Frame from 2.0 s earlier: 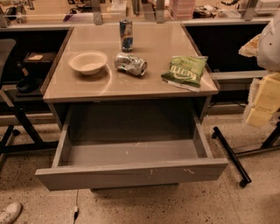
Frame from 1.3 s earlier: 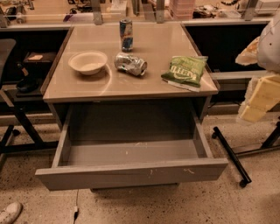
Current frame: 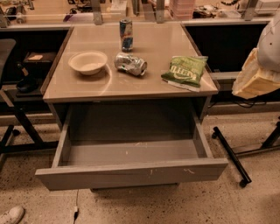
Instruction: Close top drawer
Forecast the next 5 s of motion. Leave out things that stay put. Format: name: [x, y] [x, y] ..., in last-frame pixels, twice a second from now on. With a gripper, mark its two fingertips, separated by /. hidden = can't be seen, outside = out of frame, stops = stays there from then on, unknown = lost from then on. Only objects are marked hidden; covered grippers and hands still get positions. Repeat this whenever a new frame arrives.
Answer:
robot gripper with yellow fingers: [233, 89]/[234, 93] [223, 121]/[224, 125] [203, 167]/[205, 172] [201, 178]/[202, 183] [186, 195]/[188, 199] [177, 196]/[179, 201] [171, 195]/[172, 199] [172, 185]/[173, 189] [173, 182]/[174, 186] [174, 178]/[174, 190] [176, 168]/[174, 203]

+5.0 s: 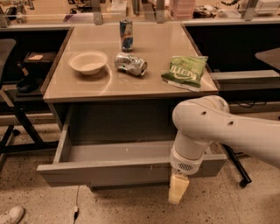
grey top drawer: [132, 140] [132, 135] [132, 133] [132, 133] [132, 133] [131, 131] [131, 129] [131, 128] [131, 128] [131, 126] [131, 122]
robot gripper with yellow fingers: [176, 168]/[174, 203] [177, 159]/[174, 209] [176, 162]/[173, 205] [175, 170]/[175, 190] [177, 166]/[178, 170] [180, 158]/[181, 162] [182, 151]/[184, 154] [182, 150]/[183, 154] [182, 150]/[183, 154] [183, 140]/[181, 165] [184, 130]/[179, 172]

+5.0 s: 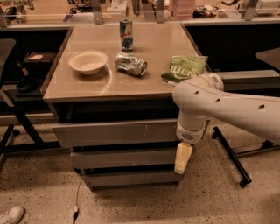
robot gripper with yellow fingers: [184, 130]/[179, 172] [183, 137]/[181, 166] [183, 142]/[183, 155] [184, 141]/[185, 145] [184, 132]/[185, 136] [184, 132]/[185, 136] [184, 132]/[185, 136] [185, 121]/[180, 148] [207, 119]/[197, 156] [240, 121]/[226, 161] [273, 123]/[254, 167]

